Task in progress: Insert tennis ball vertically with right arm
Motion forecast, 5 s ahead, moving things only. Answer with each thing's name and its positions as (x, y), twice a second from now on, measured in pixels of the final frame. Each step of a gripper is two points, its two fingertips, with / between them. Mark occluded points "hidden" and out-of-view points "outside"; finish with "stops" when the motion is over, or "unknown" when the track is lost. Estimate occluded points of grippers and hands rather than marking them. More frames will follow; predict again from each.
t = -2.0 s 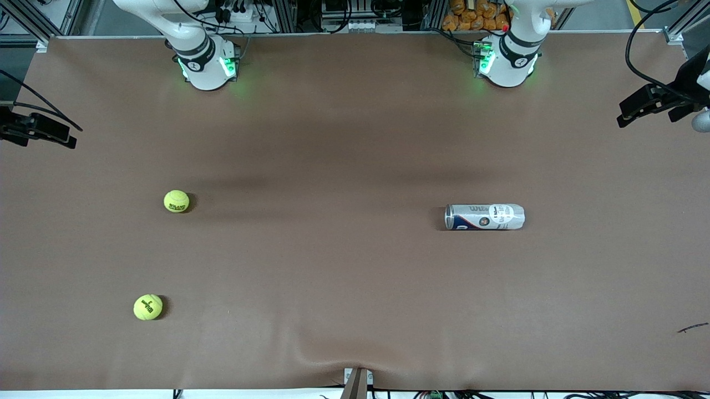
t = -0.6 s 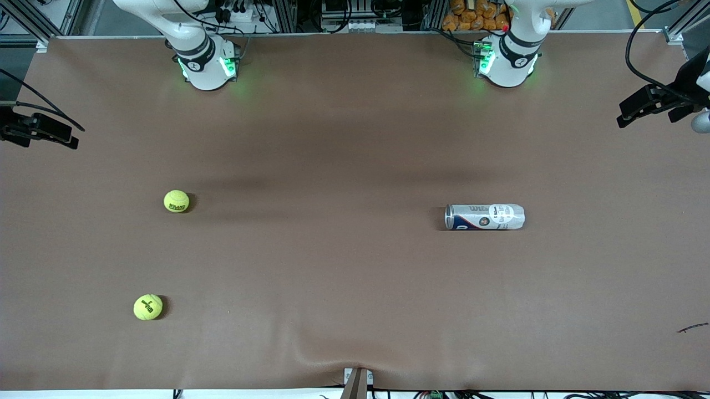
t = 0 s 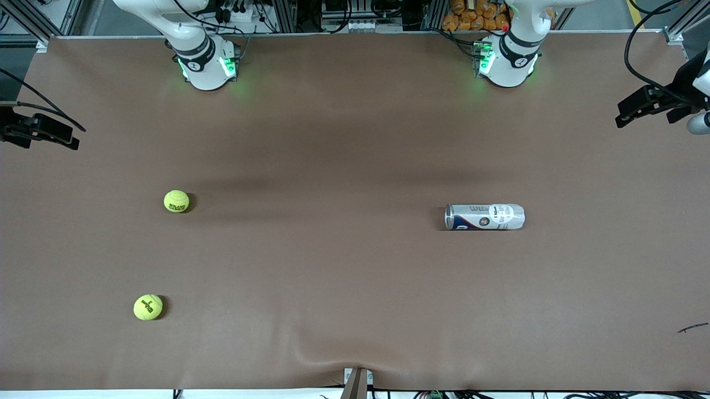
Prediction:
robot's left gripper: (619, 125)/(666, 120) (619, 125)/(666, 120) (616, 125)/(663, 120) (569, 146)/(613, 147) (515, 163)/(555, 171) (498, 174)/(530, 190) (494, 185)/(516, 209) (494, 192)/(508, 219) (491, 199)/(501, 226) (489, 203)/(496, 230) (489, 204)/(495, 231)
robot's right gripper: (33, 144)/(77, 145) (33, 144)/(78, 145) (33, 144)/(78, 145) (35, 145)/(79, 145) (36, 145)/(81, 145) (44, 146)/(88, 146) (49, 151)/(92, 151) (60, 162)/(101, 163) (81, 178)/(119, 178) (113, 193)/(146, 194) (125, 200)/(157, 200)

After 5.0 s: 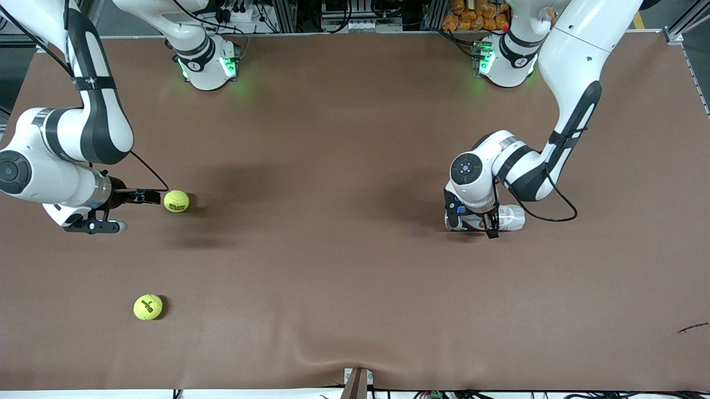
white and blue tennis ball can: (485, 217) (485, 217) (485, 217) (485, 217) (485, 218) (484, 220) (474, 222) (437, 226) (383, 236) (336, 229) (319, 222)
robot's left gripper: (489, 204)/(495, 231) (488, 204)/(493, 231) (490, 205)/(493, 232) (491, 204)/(494, 232) (492, 207)/(495, 232) (491, 210)/(494, 233) (488, 212)/(491, 233) (446, 216)/(451, 238) (383, 232)/(392, 254) (332, 226)/(345, 247) (313, 222)/(326, 243)
robot's right gripper: (125, 200)/(157, 200) (127, 212)/(158, 213) (128, 224)/(159, 227) (132, 211)/(162, 211) (140, 203)/(168, 202) (146, 200)/(174, 200) (159, 201)/(186, 203) (163, 200)/(190, 202) (162, 200)/(189, 200) (162, 200)/(188, 199) (160, 206)/(180, 206)

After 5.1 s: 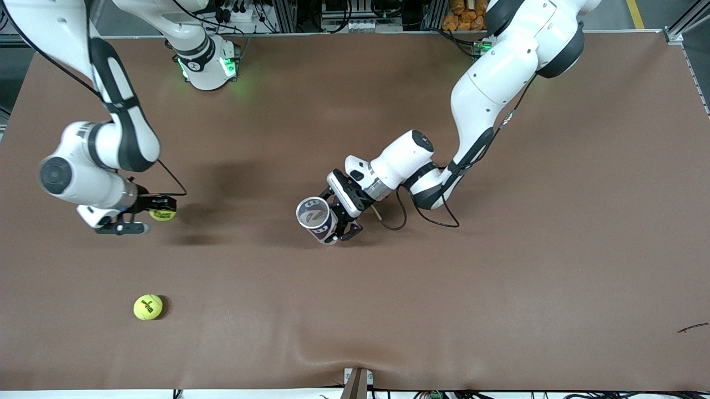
yellow tennis ball: (162, 207) (161, 203) (175, 202) (217, 208) (257, 207) (287, 204) (305, 211) (313, 213) (317, 220) (322, 227) (323, 228)
robot's right gripper: (152, 208)/(172, 208) (124, 205)/(148, 204) (170, 198)/(194, 200) (198, 213)/(221, 216) (254, 200)/(278, 203) (281, 199)/(303, 205) (296, 207)/(318, 213) (299, 203)/(327, 211) (276, 215)/(306, 225) (206, 254)/(236, 258) (151, 297)/(183, 287)

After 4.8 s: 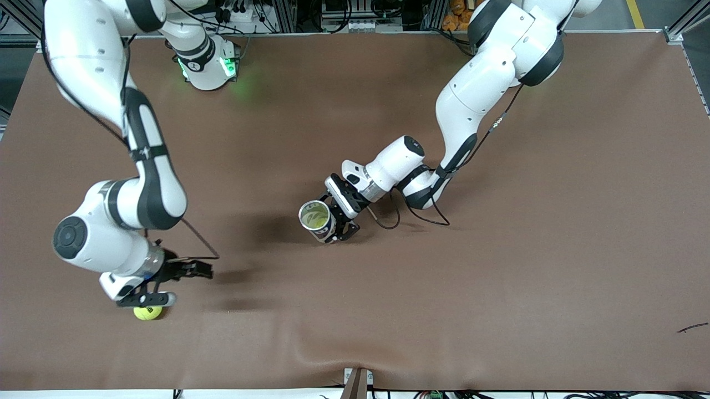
yellow tennis ball: (148, 307) (148, 307) (148, 307) (148, 307) (151, 311) (173, 299) (206, 252) (267, 205) (304, 194) (312, 203) (316, 209)
robot's right gripper: (178, 279)/(209, 276) (141, 311)/(173, 295) (128, 320)/(159, 301) (130, 318)/(159, 300) (138, 318)/(159, 306) (163, 309)/(183, 297) (195, 257)/(215, 249) (256, 205)/(279, 204) (292, 192)/(315, 197) (300, 201)/(322, 207) (299, 203)/(326, 211)

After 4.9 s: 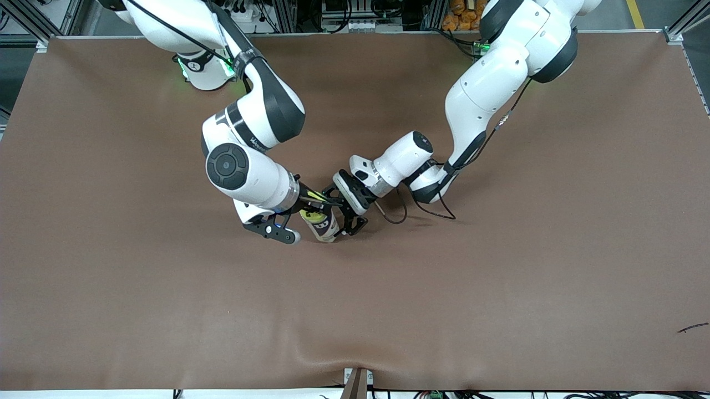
robot's left gripper: (317, 211)/(334, 236) (321, 214)/(337, 239) (320, 213)/(336, 238) (319, 209)/(334, 234) (323, 206)/(338, 231) (336, 201)/(351, 225) (361, 209)/(380, 232) (390, 249)/(415, 270) (428, 283)/(460, 302) (462, 264)/(500, 279) (507, 234)/(548, 242)
robot's right gripper: (301, 203)/(324, 210) (294, 204)/(325, 214) (238, 229)/(272, 230) (113, 216)/(147, 210) (48, 150)/(89, 150) (53, 142)/(96, 140) (40, 137)/(84, 136) (29, 136)/(75, 135) (24, 135)/(71, 134) (22, 135)/(69, 134) (16, 134)/(64, 133)

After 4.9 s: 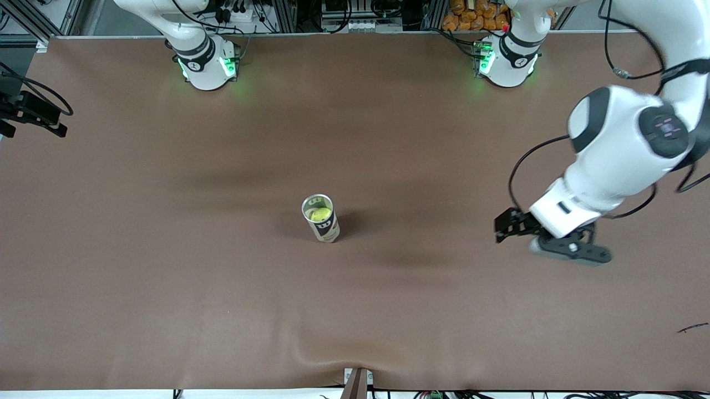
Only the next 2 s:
robot's left gripper: (498, 241)/(538, 249) (550, 199)/(595, 203) (600, 168)/(648, 166) (608, 139)/(656, 136) (605, 128)/(653, 124)

